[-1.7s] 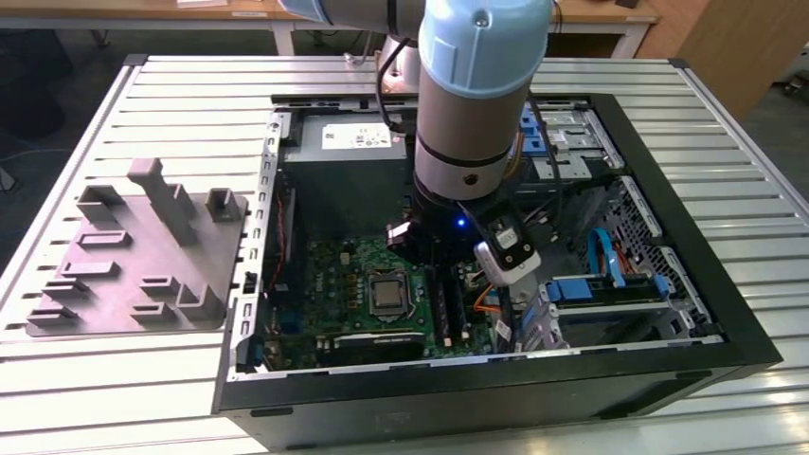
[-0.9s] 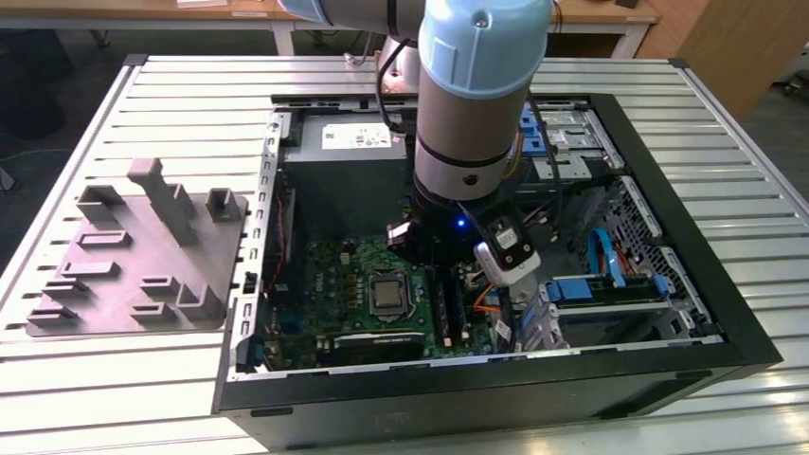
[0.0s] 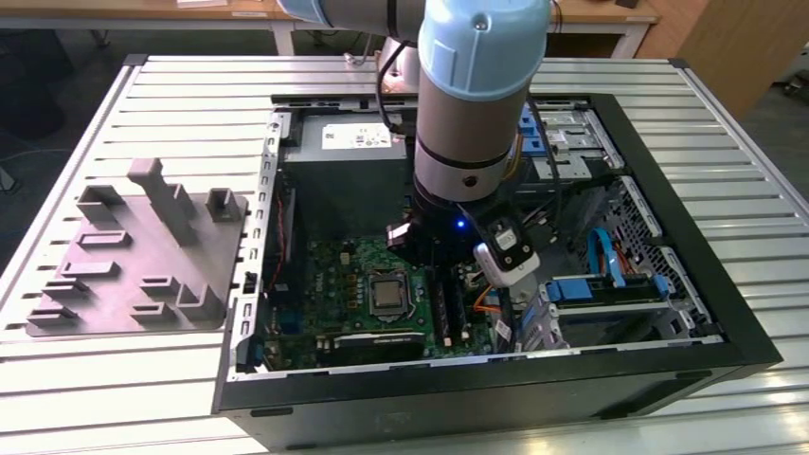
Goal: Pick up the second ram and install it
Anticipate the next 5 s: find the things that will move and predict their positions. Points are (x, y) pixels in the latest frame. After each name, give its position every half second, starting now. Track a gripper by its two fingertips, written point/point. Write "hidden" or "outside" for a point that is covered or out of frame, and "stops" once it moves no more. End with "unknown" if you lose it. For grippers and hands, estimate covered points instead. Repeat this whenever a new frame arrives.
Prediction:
gripper: (445, 283)/(444, 283) (446, 283)/(444, 283) (448, 282)/(442, 282) (450, 273)/(443, 273) (452, 263)/(445, 263) stops

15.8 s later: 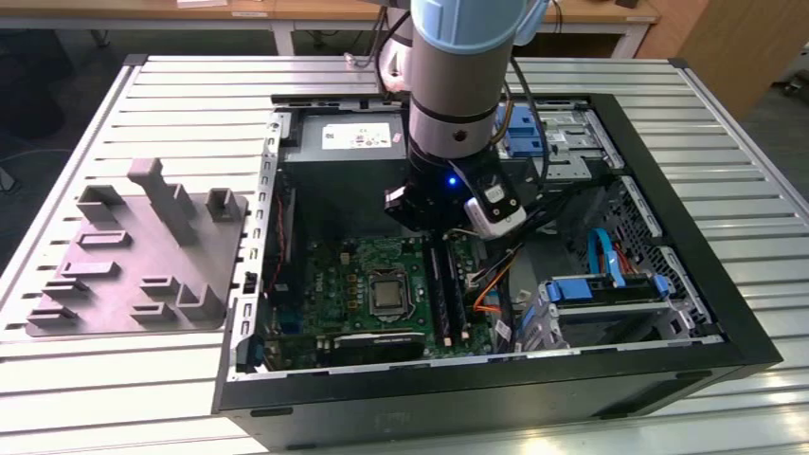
gripper: (439, 249)/(439, 249) (440, 244)/(440, 244) (441, 238)/(441, 238) (441, 240)/(441, 240) (442, 249)/(442, 249) (444, 260)/(444, 260) (445, 270)/(445, 270) (447, 278)/(446, 278) (448, 287)/(448, 287) (449, 291)/(448, 291) (449, 296)/(449, 296)

